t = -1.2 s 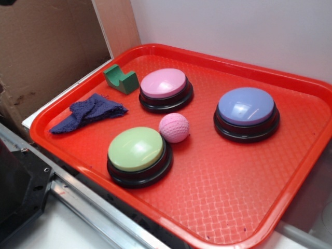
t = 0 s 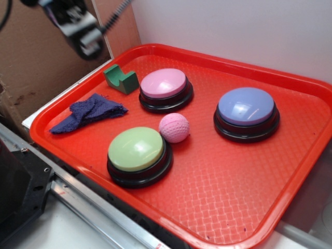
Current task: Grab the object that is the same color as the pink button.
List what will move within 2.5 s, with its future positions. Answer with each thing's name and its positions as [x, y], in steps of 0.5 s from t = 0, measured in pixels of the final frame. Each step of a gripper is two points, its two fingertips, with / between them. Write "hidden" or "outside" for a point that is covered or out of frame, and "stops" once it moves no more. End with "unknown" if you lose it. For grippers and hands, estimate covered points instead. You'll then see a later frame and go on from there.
robot's right gripper: [74, 25]/[95, 46] [131, 67]/[157, 88] [159, 103]/[186, 123] [164, 126]/[188, 146] [167, 130]/[184, 144] [165, 107]/[178, 118]

